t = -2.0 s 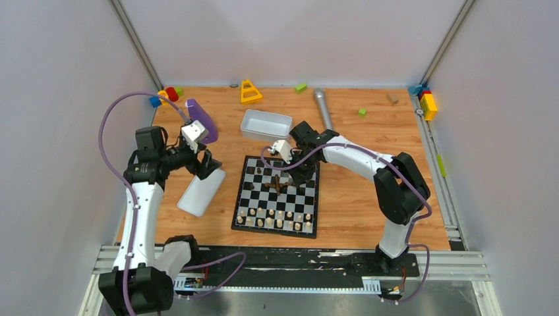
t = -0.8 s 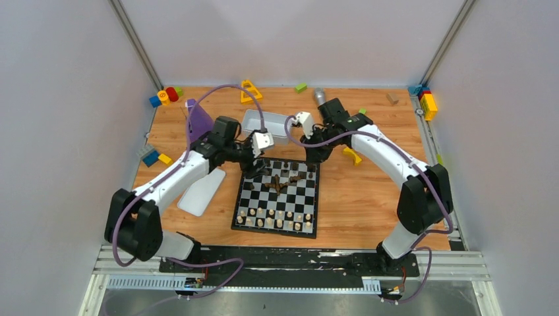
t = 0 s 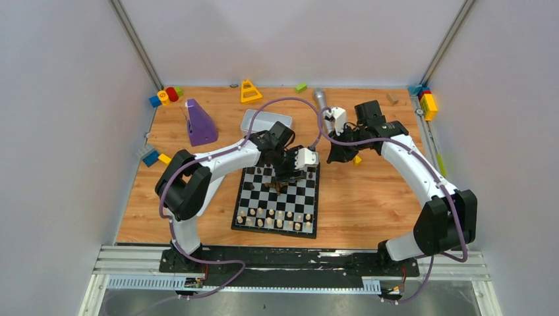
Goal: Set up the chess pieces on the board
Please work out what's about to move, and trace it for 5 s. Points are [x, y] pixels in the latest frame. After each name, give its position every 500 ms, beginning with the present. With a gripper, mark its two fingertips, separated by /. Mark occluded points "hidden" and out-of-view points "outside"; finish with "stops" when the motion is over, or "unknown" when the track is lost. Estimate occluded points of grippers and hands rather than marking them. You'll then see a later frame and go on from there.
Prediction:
dark brown chess piece: [293, 180] [293, 180] [288, 176] [282, 173] [276, 170] [270, 166] [264, 163] [258, 159] [252, 156] [249, 155] [254, 155]
robot's left gripper: [295, 168]/[295, 182] [294, 172]/[293, 184] [294, 175]/[293, 184] [294, 178]/[294, 182] [292, 177]/[292, 181] [264, 158]/[264, 161] [247, 153]/[248, 156] [245, 154]/[246, 157] [245, 155]/[247, 158] [246, 155]/[247, 158] [250, 159]/[251, 163]
robot's right gripper: [329, 159]/[330, 158] [328, 160]/[329, 159] [328, 160]/[329, 159] [328, 161]/[329, 160] [328, 161]/[329, 160] [310, 167]/[311, 166] [289, 170]/[289, 169] [290, 172]/[291, 170] [291, 171]/[292, 170] [292, 171]/[292, 170] [284, 159]/[287, 154]

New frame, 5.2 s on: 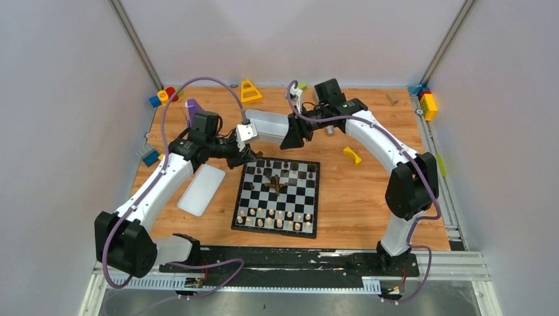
dark brown chess piece: [259, 155] [266, 155] [266, 156] [266, 156] [281, 152] [302, 146] [303, 154] [304, 161] [304, 166] stops
robot's left gripper: [256, 156]/[257, 160] [264, 156]/[265, 160] [265, 157]/[266, 161] [265, 157]/[266, 160] [256, 145]/[264, 162] [241, 143]/[252, 162] [231, 141]/[245, 160] [228, 139]/[243, 159] [228, 140]/[242, 159] [228, 141]/[242, 160] [224, 148]/[239, 167]
robot's right gripper: [280, 148]/[284, 142] [271, 149]/[273, 146] [267, 154]/[268, 153] [267, 154]/[267, 154] [285, 145]/[285, 145] [305, 143]/[306, 143] [303, 158]/[304, 157] [303, 163]/[304, 163] [305, 165]/[306, 164] [303, 166]/[305, 163] [294, 157]/[298, 149]

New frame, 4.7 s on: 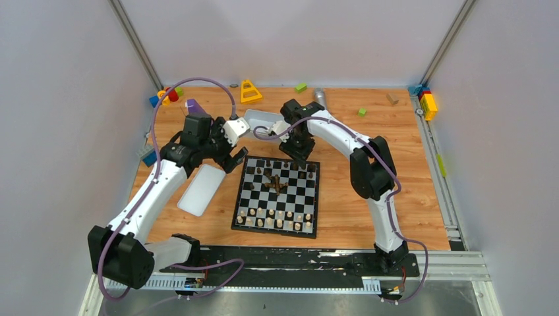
dark brown pawn: [251, 185] [251, 185] [251, 185] [251, 185] [251, 185] hidden hidden hidden [294, 174] stops
robot's left gripper: [227, 141]/[242, 160] [227, 158]/[240, 177] [245, 175]/[252, 190] [250, 178]/[255, 187] [254, 184]/[255, 187] [263, 172]/[264, 173] [293, 172]/[293, 172] [299, 178]/[299, 178] [298, 174]/[299, 175] stops
robot's right gripper: [301, 166]/[305, 159] [290, 154]/[295, 146] [302, 155]/[306, 149] [303, 156]/[307, 151] [304, 156]/[308, 152] [317, 148]/[320, 146] [338, 144]/[342, 142] [340, 151]/[344, 149] stops

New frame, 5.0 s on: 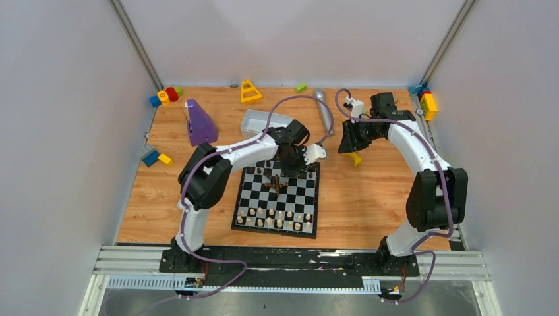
robot's left gripper: [295, 173]/[296, 178] [286, 159]/[289, 171] [226, 140]/[239, 153] [208, 142]/[226, 153] [209, 142]/[226, 154] [218, 144]/[232, 156] [239, 148]/[244, 161] [270, 158]/[268, 175] [278, 164]/[276, 176] [279, 166]/[278, 173] [279, 163]/[279, 163]
robot's right gripper: [339, 151]/[343, 150] [334, 149]/[337, 147] [289, 173]/[292, 167] [284, 186]/[285, 179] [284, 188]/[284, 185] [286, 191]/[286, 188] [283, 183]/[283, 180] [277, 169]/[277, 167] [278, 170]/[278, 169] [278, 172]/[278, 170] [284, 158]/[285, 155]

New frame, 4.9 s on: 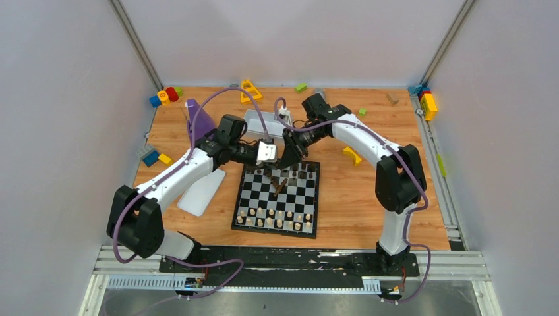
small dark brown chess piece: hidden hidden [280, 141] [280, 141] [279, 136] [276, 127] hidden hidden hidden [259, 163] [259, 163]
robot's left gripper: [278, 167]/[278, 167] [275, 150]/[275, 150] [279, 140]/[279, 140] [279, 140]/[279, 140] [278, 140]/[279, 143] [234, 133]/[247, 146] [170, 137]/[191, 141] [165, 142]/[186, 144] stops
robot's right gripper: [280, 166]/[281, 164] [286, 144]/[289, 139] [282, 141]/[284, 138] [282, 140]/[283, 139] [281, 139]/[282, 139] [271, 129]/[272, 127] [254, 149]/[255, 146] [258, 159]/[259, 156] [257, 160]/[257, 158] stops

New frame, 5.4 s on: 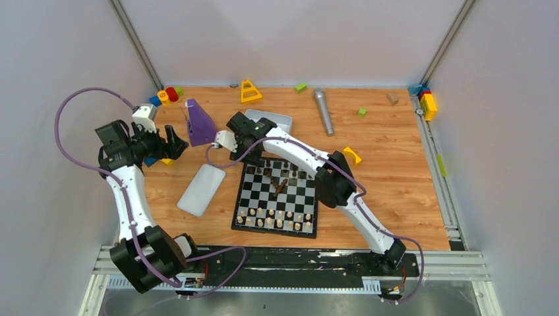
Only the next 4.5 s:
dark brown chess piece: [283, 184] [283, 184] [283, 184] [283, 184] hidden [269, 173] [269, 172] stops
robot's left gripper: [166, 140]/[187, 143] [173, 141]/[193, 147] [176, 141]/[194, 147] [179, 140]/[197, 148] [180, 140]/[198, 148] [224, 147]/[231, 163] [263, 157]/[263, 172] [269, 162]/[268, 171] [271, 166]/[270, 171] [271, 168]/[271, 168]
robot's right gripper: [254, 162]/[256, 153] [264, 157]/[267, 150] [274, 180]/[277, 174] [274, 189]/[277, 182] [274, 189]/[275, 186] [271, 180]/[272, 177] [271, 174]/[271, 172] stops

